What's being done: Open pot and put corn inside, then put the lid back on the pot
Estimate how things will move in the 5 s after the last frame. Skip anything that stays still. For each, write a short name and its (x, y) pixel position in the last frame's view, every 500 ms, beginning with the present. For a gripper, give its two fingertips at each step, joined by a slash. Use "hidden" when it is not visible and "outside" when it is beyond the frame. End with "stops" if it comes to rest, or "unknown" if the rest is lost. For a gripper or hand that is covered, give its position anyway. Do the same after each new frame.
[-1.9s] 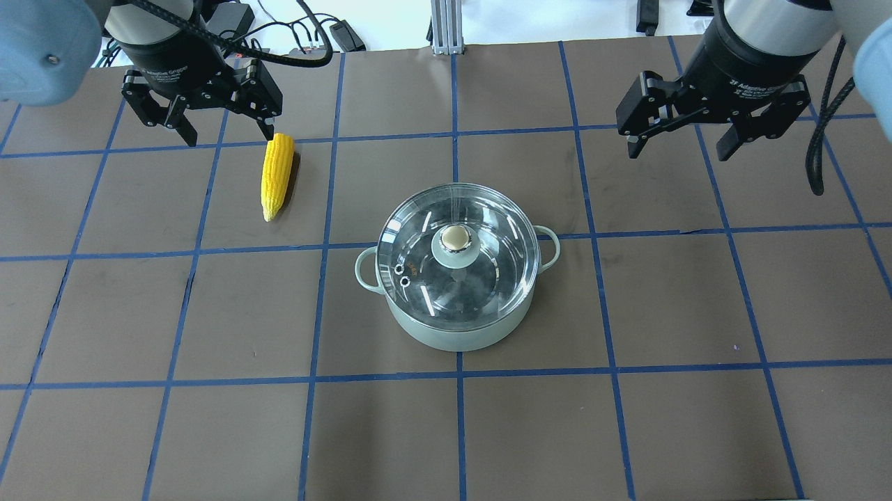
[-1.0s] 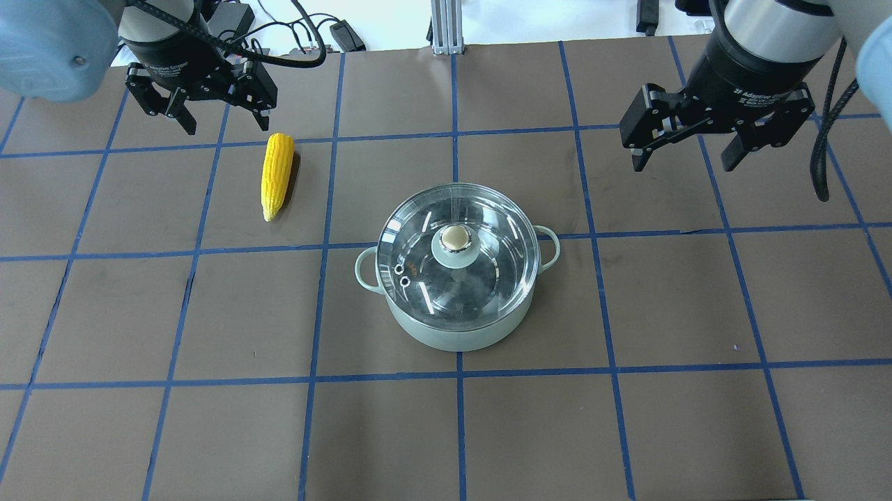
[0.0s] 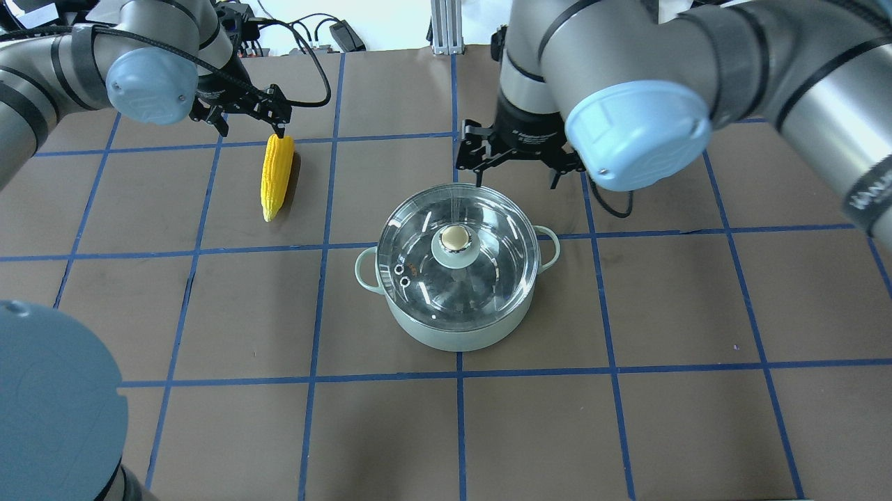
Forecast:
yellow corn cob: (277, 177) (277, 177) (277, 177) (274, 176) (256, 171) (245, 166) (263, 160) (323, 164) (379, 191) (417, 228) (452, 261)
glass pot lid with knob: (457, 256) (457, 256) (457, 256) (457, 256) (457, 256) (458, 254) (481, 233) (567, 192) (634, 173) (650, 173) (665, 174)
robot's left gripper: (228, 134)/(278, 136) (236, 150)/(280, 151) (256, 160)/(297, 161) (262, 165)/(295, 168) (257, 165)/(278, 166) (239, 152)/(261, 152) (270, 141)/(289, 139) (328, 148)/(349, 146) (373, 173)/(395, 171) (424, 219)/(446, 217) (438, 243)/(460, 242)
robot's right gripper: (477, 185)/(544, 187) (436, 219)/(498, 221) (436, 237)/(497, 239) (438, 239)/(492, 241) (439, 242)/(476, 244) (441, 237)/(474, 239) (466, 204)/(503, 205) (571, 165)/(610, 165) (640, 151)/(680, 149) (652, 153)/(693, 151) (652, 154)/(693, 152)

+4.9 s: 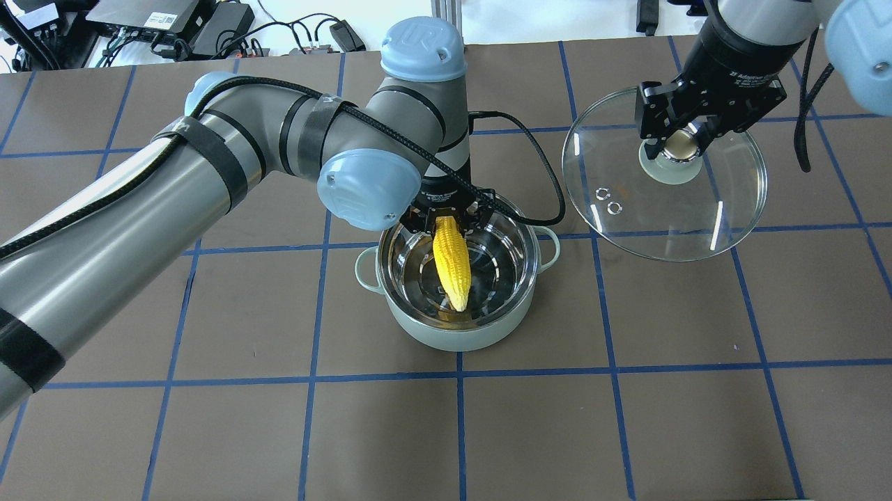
yellow corn cob: (452, 260) (456, 265) (465, 267) (475, 264) stops
glass pot lid with knob: (665, 174) (665, 174) (663, 175) (647, 183) (541, 215) (482, 235) (460, 244) (455, 249) (456, 253) stops
robot's left gripper: (438, 242)/(460, 240) (432, 247)/(467, 244) (415, 241)/(473, 236) (349, 183)/(409, 180) (244, 125)/(309, 120) (222, 117)/(290, 114) stops
robot's right gripper: (652, 154)/(693, 152) (653, 155)/(693, 152) (652, 155)/(692, 153) (640, 162)/(680, 160) (534, 192)/(571, 192) (454, 220)/(489, 222) (439, 231)/(472, 233) (438, 235)/(471, 236) stops

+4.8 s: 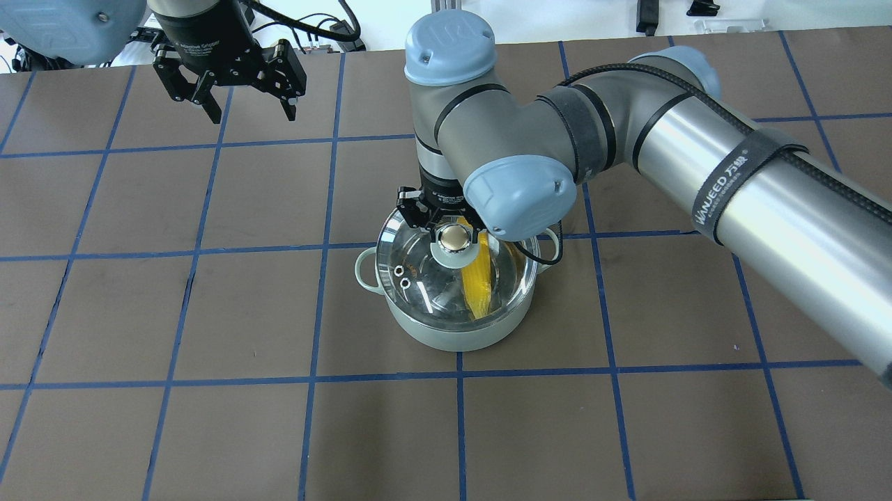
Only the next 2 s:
robot's right gripper: (438, 239)/(472, 240) (428, 232)/(489, 233) (488, 189)/(555, 189) (585, 145)/(658, 145) (592, 146)/(665, 147)

